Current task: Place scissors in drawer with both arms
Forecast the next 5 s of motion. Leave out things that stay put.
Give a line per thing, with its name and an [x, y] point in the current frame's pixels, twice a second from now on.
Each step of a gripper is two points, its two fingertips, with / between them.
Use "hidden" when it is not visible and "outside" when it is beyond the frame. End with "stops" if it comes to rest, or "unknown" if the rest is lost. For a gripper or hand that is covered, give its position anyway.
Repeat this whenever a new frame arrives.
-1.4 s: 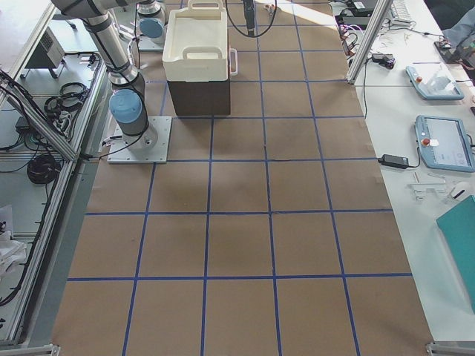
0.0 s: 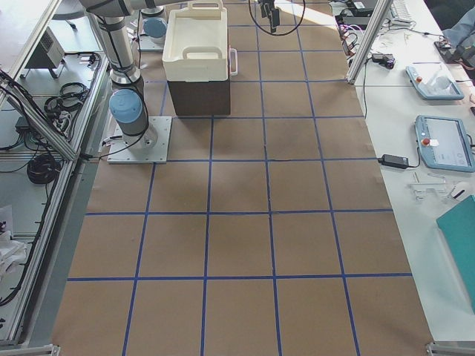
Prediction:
robot's left gripper: outside outside outside outside [277, 5]/[263, 6] [278, 11]/[265, 11] [278, 13]/[265, 13] [277, 15]/[266, 14] [274, 15]/[268, 14] [274, 13]/[269, 12] [278, 8]/[273, 7]
robot's right gripper: [263, 21]/[273, 34] [245, 38]/[263, 47] [241, 48]/[258, 55] [240, 54]/[257, 58] [236, 57]/[252, 62] [241, 54]/[258, 59] [240, 58]/[256, 65] [236, 61]/[251, 68] [236, 63]/[249, 69] [236, 60]/[249, 67] [234, 59]/[247, 66]

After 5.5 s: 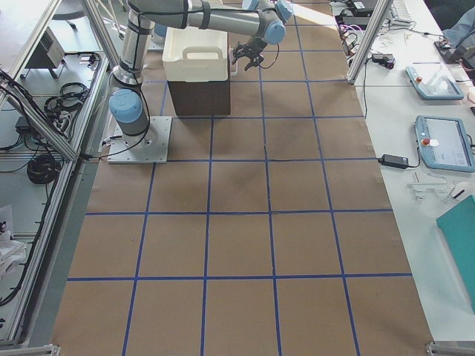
wooden drawer with white handle: [212, 65] [216, 65] [224, 65] [232, 65] [239, 65] [246, 65] stops
orange-handled scissors: hidden hidden hidden hidden hidden hidden hidden hidden hidden [252, 35] [247, 44]
robot's left gripper: [278, 3]/[272, 3] [276, 3]/[270, 3] [275, 4]/[269, 4] [276, 6]/[269, 6] [275, 7]/[269, 6] [274, 7]/[267, 6] [272, 10]/[265, 9] [270, 14]/[263, 14] [263, 26]/[256, 26] [254, 40]/[247, 40] [250, 48]/[242, 47]
robot's right gripper: [233, 64]/[245, 70] [237, 65]/[244, 69] [244, 64]/[252, 67] [253, 64]/[261, 68] [262, 65]/[270, 68] [268, 66]/[276, 68] [270, 62]/[280, 65] [276, 50]/[295, 55] [273, 51]/[289, 62] [271, 52]/[277, 67] [272, 48]/[272, 64]

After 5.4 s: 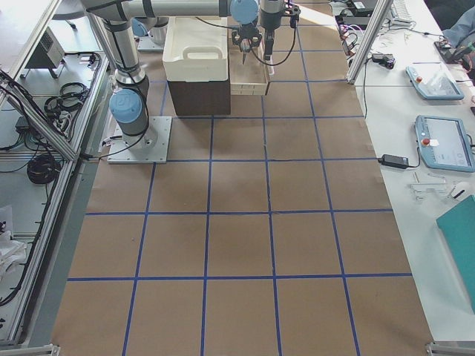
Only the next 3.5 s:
robot's left gripper: [249, 52]/[242, 51] [246, 57]/[239, 56] [249, 56]/[237, 55] [258, 40]/[242, 41] [262, 16]/[251, 24] outside/[260, 3] outside outside
robot's right gripper: [269, 45]/[268, 61] [267, 47]/[268, 61] [272, 40]/[274, 54] [276, 46]/[278, 61] [268, 47]/[270, 61] [267, 47]/[268, 62] [268, 46]/[269, 61] [267, 42]/[270, 56]

